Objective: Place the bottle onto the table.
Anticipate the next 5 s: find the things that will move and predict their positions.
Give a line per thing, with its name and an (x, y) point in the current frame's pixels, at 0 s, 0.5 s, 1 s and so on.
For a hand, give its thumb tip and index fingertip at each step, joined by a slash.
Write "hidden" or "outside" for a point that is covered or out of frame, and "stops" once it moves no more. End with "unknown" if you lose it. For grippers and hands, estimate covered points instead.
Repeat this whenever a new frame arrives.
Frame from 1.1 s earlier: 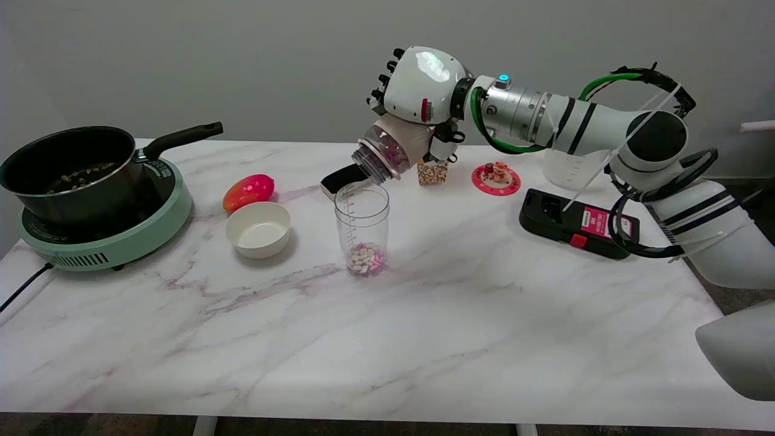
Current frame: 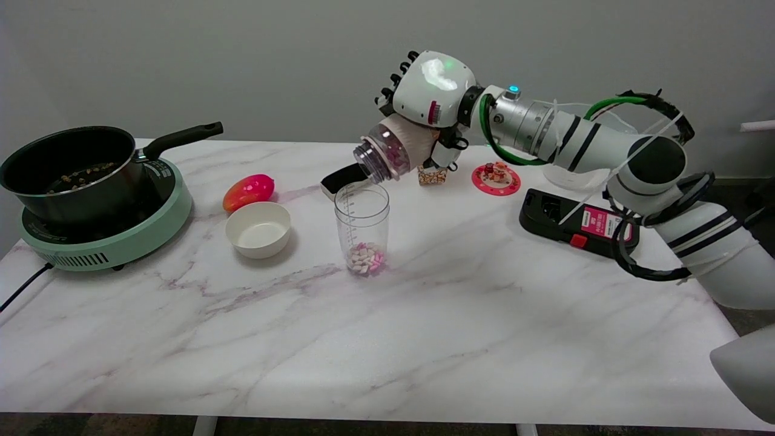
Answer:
translucent purple bottle with beige sleeve: (411, 132) (437, 138) (471, 143) (493, 155) (495, 158) (490, 159) (488, 166) (486, 174) (474, 181) (464, 186) (462, 191)
five-fingered robot hand: (427, 165)/(384, 110) (442, 174)/(420, 111) (466, 177)/(460, 111) (473, 190)/(480, 126) (470, 191)/(483, 132) (462, 186)/(476, 140) (458, 184)/(473, 151) (454, 189)/(472, 159) (442, 196)/(461, 166) (431, 206)/(451, 172) (428, 210)/(449, 177)

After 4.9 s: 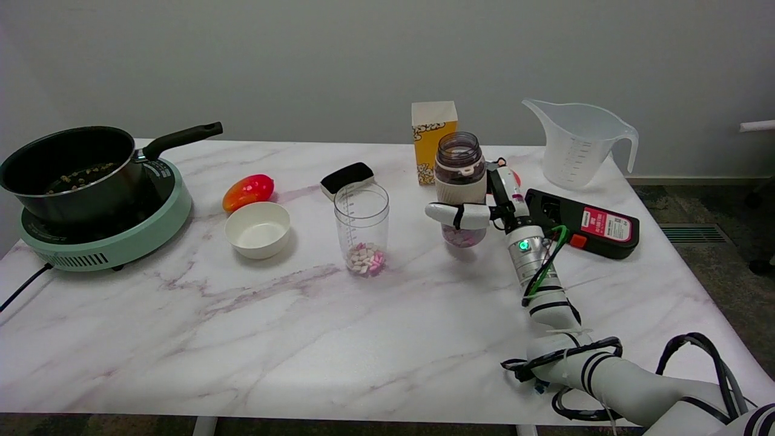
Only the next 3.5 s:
translucent purple bottle with beige sleeve: (461, 190) (462, 196) (465, 202) (465, 206) (466, 210) (468, 214) stops
five-fingered robot hand: (427, 210)/(448, 176) (430, 213)/(451, 181) (434, 217)/(454, 187) (435, 218)/(455, 190) (436, 222)/(458, 194) (444, 238)/(471, 191) (460, 250)/(490, 185) (510, 247)/(532, 163)

